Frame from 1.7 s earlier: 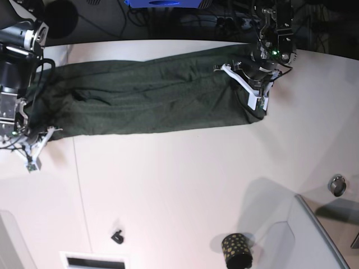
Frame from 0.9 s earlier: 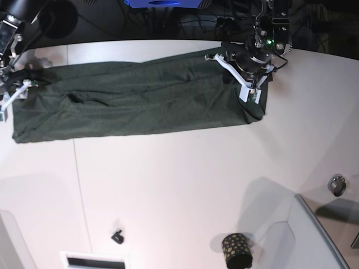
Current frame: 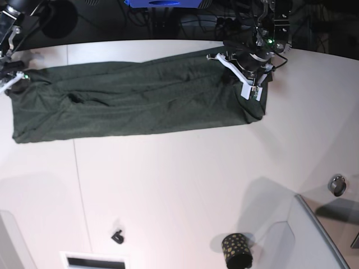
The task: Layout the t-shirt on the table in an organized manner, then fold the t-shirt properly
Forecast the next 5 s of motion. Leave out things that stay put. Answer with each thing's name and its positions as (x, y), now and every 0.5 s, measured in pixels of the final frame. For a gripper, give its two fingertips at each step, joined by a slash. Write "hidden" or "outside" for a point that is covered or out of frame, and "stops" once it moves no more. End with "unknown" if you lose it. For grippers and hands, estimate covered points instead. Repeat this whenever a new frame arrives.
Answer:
robot's left gripper: (226, 78)/(226, 78) (228, 78)/(228, 78) (233, 80)/(233, 80) (234, 82)/(234, 82) (234, 82)/(234, 82) (234, 82)/(234, 82) (234, 82)/(234, 82) (234, 82)/(234, 82) (236, 85)/(236, 85) (281, 99)/(272, 100) (279, 76)/(263, 82)
robot's right gripper: (9, 93)/(2, 91) (8, 87)/(8, 87) (7, 87)/(6, 87) outside outside (4, 84)/outside (16, 76)/(5, 75) (9, 77)/(3, 76) outside outside (2, 102)/outside

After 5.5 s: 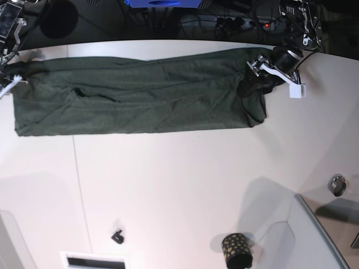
dark green t-shirt: (141, 93) (154, 93) (166, 93) (165, 93) (152, 92) (145, 92) (142, 92) (140, 92) (139, 92) (139, 92) (136, 92)
robot's left gripper: (258, 86)/(240, 90) (251, 96)/(249, 96) (288, 104)/(286, 104) (266, 91)/(264, 91) (222, 100)/(220, 99) (185, 107)/(183, 106) (176, 102)/(174, 100) (167, 99)/(165, 97) (162, 104)/(160, 102) (161, 101)/(159, 100) (147, 100)/(139, 93)
robot's right gripper: (2, 102)/outside (2, 99)/outside (5, 97)/outside (5, 97)/outside stops

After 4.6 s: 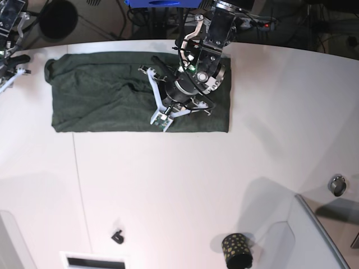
dark green t-shirt: (139, 92) (136, 92) (136, 92) (136, 92) (136, 92) (136, 92) (136, 92) (136, 92) (135, 93) (131, 95) (129, 95)
robot's left gripper: (161, 102)/(159, 101) (147, 105)/(134, 94) (136, 117)/(115, 102) (226, 104)/(226, 104) (277, 88)/(277, 88) (277, 80)/(277, 80) (277, 80)/(277, 80) (292, 88)/(292, 88) (314, 86)/(314, 86) (311, 86)/(311, 86) (288, 82)/(288, 82)
robot's right gripper: (5, 94)/outside (6, 94)/outside (6, 94)/outside (33, 107)/(26, 109) (138, 102)/(137, 102) (160, 103)/(159, 103) (98, 124)/(98, 124) (186, 72)/(186, 73) (164, 65)/(164, 65) (125, 74)/(125, 75) (85, 93)/(85, 94)

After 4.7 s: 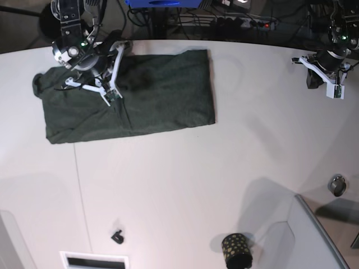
robot's left gripper: (310, 85)/(310, 85) (279, 83)/(279, 83) (280, 79)/(280, 79) (282, 78)/(282, 78) (282, 78)/(282, 78) (282, 78)/(282, 78) (282, 78)/(282, 78) (278, 83)/(278, 83) (211, 93)/(211, 93) (172, 81)/(172, 81) (215, 87)/(215, 87)
robot's right gripper: (115, 81)/(114, 82) (111, 80)/(99, 86) (125, 69)/(110, 76) (132, 68)/(117, 75) (123, 72)/(122, 72) (112, 101)/(111, 101) (112, 93)/(111, 94) (103, 109)/(90, 113) (123, 103)/(111, 109) (37, 124)/(18, 124) (26, 110)/(9, 106)

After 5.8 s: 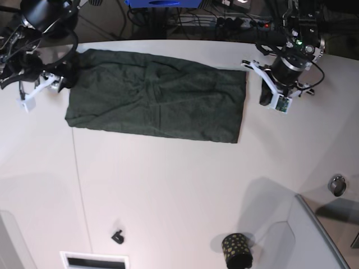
dark green t-shirt: (156, 98) (155, 98) (153, 98) (150, 98) (145, 98) (144, 98) (145, 99) (160, 102) (169, 103) (172, 103) (172, 104)
robot's left gripper: (263, 101)/(263, 101) (273, 90)/(273, 90) (237, 99)/(237, 99) (234, 95)/(234, 95) (217, 93)/(217, 93) (219, 93)/(219, 93) (217, 97)/(217, 97) (213, 96)/(213, 96) (200, 95)/(200, 95) (204, 94)/(204, 94) (232, 101)/(232, 101)
robot's right gripper: (76, 89)/(58, 81) (88, 92)/(71, 85) (106, 105)/(91, 98) (101, 87)/(83, 82) (110, 89)/(91, 87) (106, 95)/(96, 93) (90, 104)/(89, 104) (129, 111)/(127, 112) (169, 109)/(167, 110) (190, 106)/(188, 108) (205, 106)/(189, 117)

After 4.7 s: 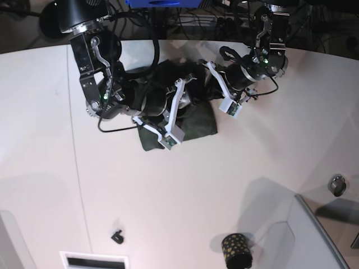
robot's left gripper: (204, 95)/(204, 95) (264, 91)/(264, 91) (301, 74)/(300, 74) (299, 74)/(299, 74) (299, 74)/(299, 74) (300, 73)/(300, 73) (299, 73)/(299, 73) (298, 73)/(298, 73) (299, 72)/(299, 72) (319, 68)/(319, 68) (319, 70)/(319, 70)
robot's right gripper: (204, 102)/(190, 111) (216, 96)/(200, 110) (147, 111)/(147, 111) (167, 100)/(167, 100) (185, 116)/(185, 116) (227, 104)/(226, 104) (192, 115)/(192, 115) (167, 81)/(167, 81) (204, 69)/(204, 69) (203, 93)/(203, 93) (222, 88)/(222, 88)

